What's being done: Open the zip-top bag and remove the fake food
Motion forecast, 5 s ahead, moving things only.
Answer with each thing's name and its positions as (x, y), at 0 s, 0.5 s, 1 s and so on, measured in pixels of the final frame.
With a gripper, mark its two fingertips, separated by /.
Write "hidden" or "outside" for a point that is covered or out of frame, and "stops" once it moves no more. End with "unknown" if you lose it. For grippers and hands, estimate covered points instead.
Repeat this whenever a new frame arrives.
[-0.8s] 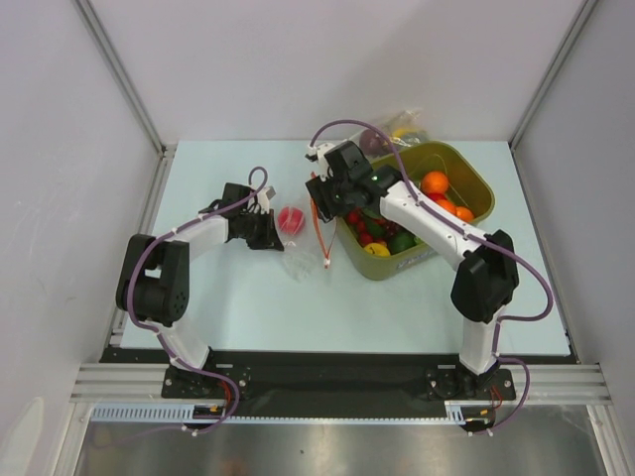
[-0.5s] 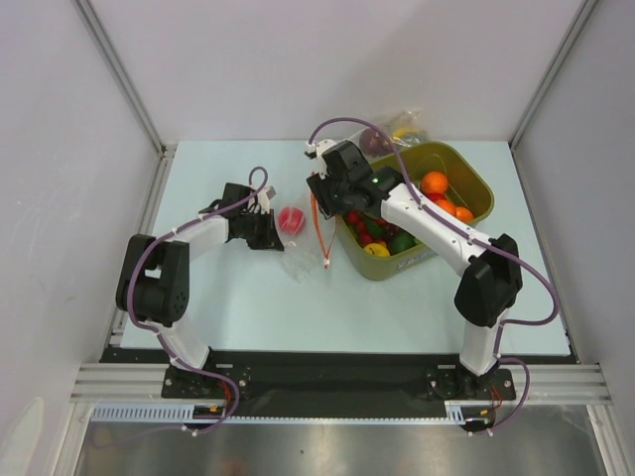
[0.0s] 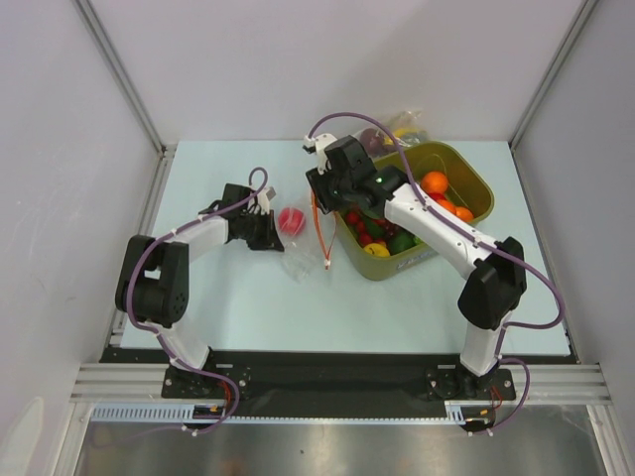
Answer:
red fake apple: (291, 220) (291, 222) (291, 223) (292, 223) (292, 225) (291, 228) (291, 231) (294, 229) (300, 228) stops
robot's left gripper: (284, 250)/(284, 250) (284, 252)/(284, 252) (284, 251)/(284, 251) (285, 252)/(285, 252) (287, 253)/(287, 253) (277, 254)/(292, 254) (265, 235)/(280, 231) (275, 227)/(286, 222) (286, 230)/(286, 230) stops
robot's right gripper: (316, 204)/(327, 198) (314, 208)/(324, 202) (326, 205)/(337, 199) (325, 204)/(335, 199) (316, 215)/(326, 209) (308, 222)/(317, 216) (307, 223)/(316, 218) (305, 224)/(314, 219) (296, 230)/(310, 224) (294, 231)/(317, 223) (291, 232)/(314, 224)

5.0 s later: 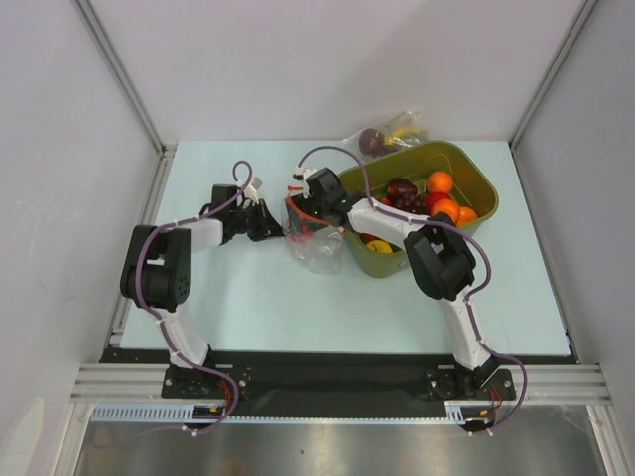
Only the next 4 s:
clear zip-top bag with orange zipper: (314, 233) (313, 228) (310, 227) (299, 226) (274, 213) (267, 211) (271, 209) stops
red fake apple: (300, 228) (299, 227) (307, 224) (307, 212) (369, 170) (423, 173) stops
robot's left gripper: (288, 234)/(288, 234) (287, 235)/(287, 235) (279, 234)/(279, 234) (265, 231)/(265, 231) (236, 224)/(236, 224) (230, 226)/(230, 226) (215, 227)/(237, 216) (193, 199)/(219, 188) (178, 174)/(207, 165)
robot's right gripper: (290, 232)/(313, 224) (288, 230)/(308, 222) (298, 230)/(319, 222) (299, 217)/(321, 209) (354, 168)/(379, 169) (423, 168)/(449, 176) (419, 171)/(452, 180) (427, 155)/(462, 163) (440, 163)/(477, 172)

